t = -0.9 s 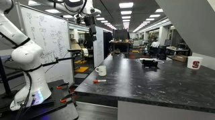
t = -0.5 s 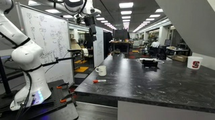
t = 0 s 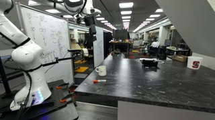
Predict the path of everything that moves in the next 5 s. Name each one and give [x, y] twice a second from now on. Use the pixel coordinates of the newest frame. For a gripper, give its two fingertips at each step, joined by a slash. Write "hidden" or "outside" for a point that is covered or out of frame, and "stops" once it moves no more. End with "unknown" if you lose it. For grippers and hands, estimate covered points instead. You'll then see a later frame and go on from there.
marker with red cap: [99, 81] [99, 81] [99, 81] [99, 81] [99, 81] [99, 81] [99, 81] [99, 81] [100, 80] [103, 77] [108, 68]
gripper: [96, 40]/[94, 41] [98, 50]/[99, 48] [98, 64]/[99, 62] [99, 75]/[99, 72] [97, 79]/[97, 76] [98, 79]/[98, 76] [101, 80]/[101, 77] [103, 82]/[103, 79] [105, 81]/[105, 80] [108, 77]/[108, 76] [113, 66]/[113, 66]

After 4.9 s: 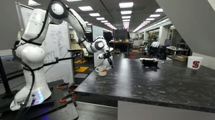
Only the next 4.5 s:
marker with red cap: [108, 69] [107, 63] [105, 61] [103, 62] [102, 64] [101, 65] [101, 69] hidden hidden hidden
gripper: [113, 68]/[113, 67] [112, 61]/[112, 60] [109, 58]/[109, 58] [107, 59]/[106, 58] [105, 61]/[105, 61] [104, 62]/[104, 61] [104, 69]/[105, 66] [102, 69]/[104, 66] [105, 60]/[106, 60] [106, 61]/[106, 60]

